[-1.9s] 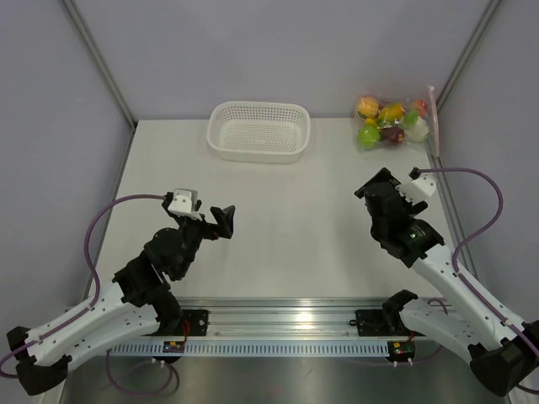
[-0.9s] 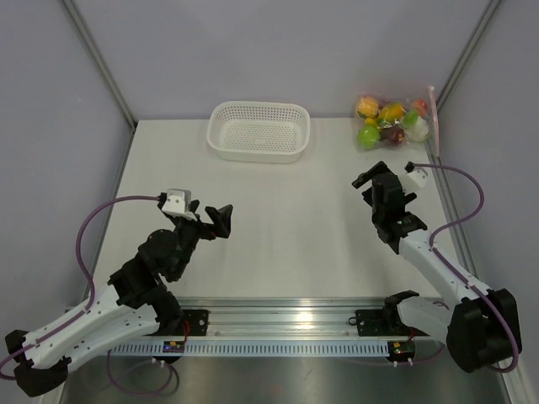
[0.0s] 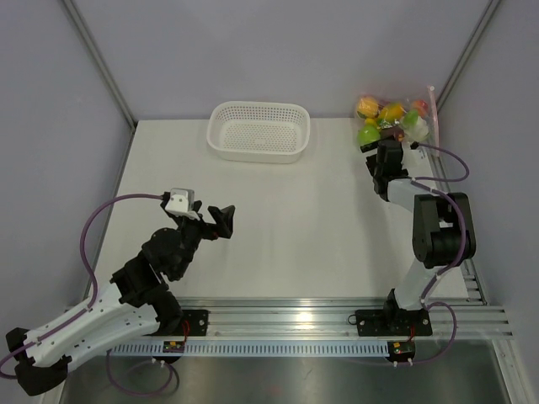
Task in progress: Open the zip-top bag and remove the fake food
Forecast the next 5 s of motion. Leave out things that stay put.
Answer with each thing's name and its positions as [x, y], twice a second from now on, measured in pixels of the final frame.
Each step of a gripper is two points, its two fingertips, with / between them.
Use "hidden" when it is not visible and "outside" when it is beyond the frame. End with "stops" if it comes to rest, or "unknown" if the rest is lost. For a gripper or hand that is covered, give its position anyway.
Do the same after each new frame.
clear zip-top bag of fake food: [396, 122] [396, 122] [396, 122] [396, 122] [396, 123] [392, 132] [374, 148] [351, 168] [336, 183] [328, 193] [328, 193]
robot's right gripper: [367, 146]/[377, 169] [377, 139]/[384, 161] [381, 137]/[385, 156] [383, 137]/[385, 144] [384, 138]/[384, 138] [379, 147]/[379, 147] [358, 154]/[358, 154] [334, 169]/[334, 169] [310, 187]/[310, 187] [287, 178]/[303, 186] [306, 182]/[329, 192]

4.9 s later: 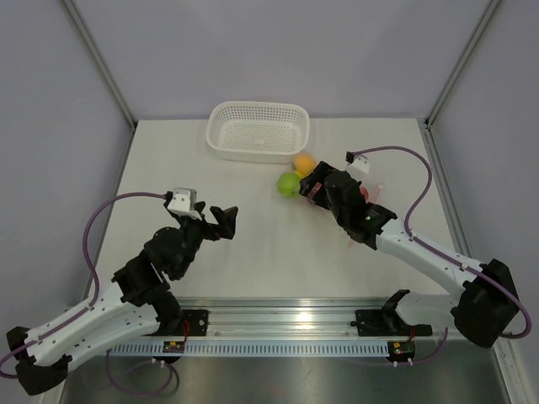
clear zip-top bag of fake food: [328, 193] [328, 193] [328, 193] [328, 193] [328, 193] [328, 193] [329, 193] [328, 194] [311, 195] [303, 195] [298, 196]
robot's left gripper: [206, 203]/[236, 207] [206, 202]/[236, 207] [206, 202]/[236, 207] [206, 202]/[236, 207] [206, 202]/[236, 207] [206, 202]/[236, 207] [207, 203]/[237, 207] [239, 206]/[265, 221] [279, 227]/[298, 256] [293, 231]/[311, 260] [287, 220]/[300, 236]
robot's right gripper: [303, 180]/[325, 191] [359, 184]/[380, 202] [372, 206]/[387, 226] [367, 209]/[374, 228] [366, 208]/[369, 216] [364, 206]/[367, 215] [368, 203]/[368, 203] [363, 199]/[363, 199] [332, 200]/[332, 200] [320, 202]/[320, 202] [318, 203]/[318, 203]

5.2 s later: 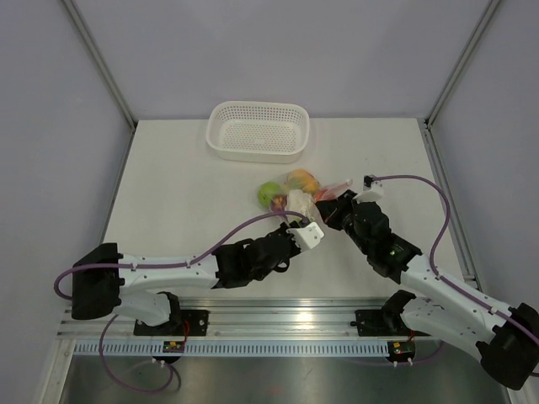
clear zip-top bag of fake food: [297, 196] [290, 199] [281, 200] [273, 202] [267, 201] [265, 202] [267, 202] [270, 205] [274, 209] [276, 213] [277, 216]
robot's left gripper: [295, 228]/[298, 231] [285, 224]/[285, 224] [257, 207]/[257, 207] [240, 204]/[240, 204] [227, 200]/[227, 200] [226, 201]/[226, 201] [216, 200]/[241, 206] [249, 204]/[267, 223] [277, 223]/[289, 242] [279, 227]/[280, 227] [277, 226]/[277, 226]
robot's right gripper: [318, 202]/[318, 203] [317, 195]/[328, 199] [319, 201]/[341, 199] [305, 213]/[327, 200] [293, 221]/[313, 203] [292, 222]/[300, 213] [293, 218]/[295, 216] [294, 223]/[295, 221] [292, 225]/[293, 223] [291, 228]/[292, 226] [286, 234]/[294, 216]

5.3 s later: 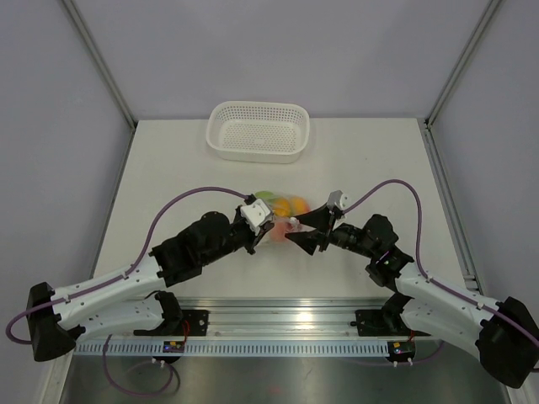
clear zip-top bag of fake food: [277, 217] [276, 219] [275, 221] [275, 222] [275, 223] [275, 223] [276, 223] [278, 223] [284, 224] [290, 225] [297, 224]
robot's left gripper: [274, 224]/[274, 224] [274, 224]/[274, 224] [268, 219]/[276, 231] [275, 225]/[283, 241] [287, 229]/[294, 246] [287, 218]/[296, 233] [295, 224]/[296, 225] stops
robot's right gripper: [286, 234]/[292, 218] [289, 225]/[289, 225] [288, 227]/[288, 227] [286, 227]/[286, 227] [286, 227]/[286, 227] [285, 228]/[285, 228] [284, 227]/[284, 227] [288, 227]/[288, 227] [295, 227]/[295, 227] [307, 224]/[307, 224] [322, 214]/[322, 214]

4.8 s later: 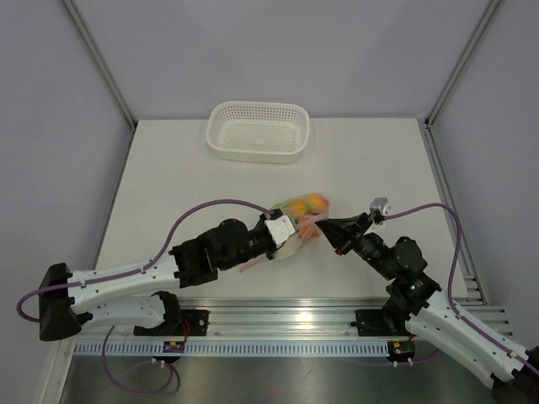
clear zip-top bag of fake food: [294, 226] [307, 221] [322, 217] [329, 215] [326, 215] [321, 214] [319, 213] [318, 213] [318, 212] [309, 222] [304, 227]
robot's left gripper: [296, 226]/[297, 228] [295, 228]/[295, 230] [292, 230]/[293, 232] [288, 228]/[289, 230] [275, 219]/[288, 238] [283, 225]/[294, 244] [281, 220]/[291, 235] [282, 219]/[290, 230] [292, 227]/[296, 233] [285, 223]/[285, 223] [277, 217]/[277, 217]
robot's right gripper: [317, 218]/[317, 218] [335, 209]/[335, 209] [356, 205]/[356, 205] [369, 205]/[369, 205] [354, 207]/[354, 207] [342, 208]/[342, 208] [338, 208]/[338, 208] [335, 209]/[335, 209] [335, 209]/[335, 209] [332, 210]/[342, 206] [311, 210]/[326, 200]

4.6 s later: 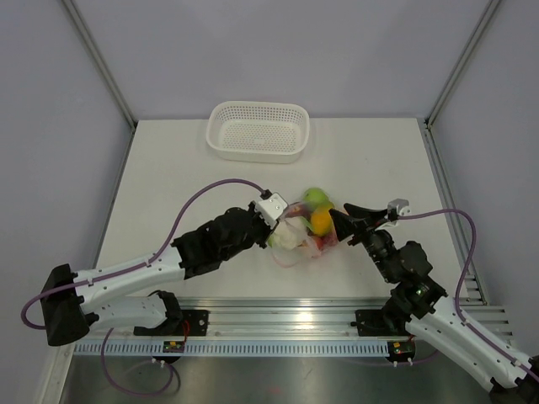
robot's left gripper: [279, 219]/[279, 219] [276, 216]/[276, 216] [270, 211]/[270, 211] [262, 205]/[263, 205] [256, 201]/[265, 207] [268, 214]/[273, 220] [268, 216]/[279, 228] [262, 210]/[280, 227] [263, 210]/[281, 227] [263, 209]/[284, 229] [266, 206]/[287, 226]
robot's right gripper: [330, 209]/[344, 204] [301, 215]/[313, 205] [277, 234]/[285, 223] [278, 224]/[278, 224] [280, 214]/[280, 214] [287, 209]/[287, 209] [288, 208]/[288, 208] [291, 209]/[291, 209] stops

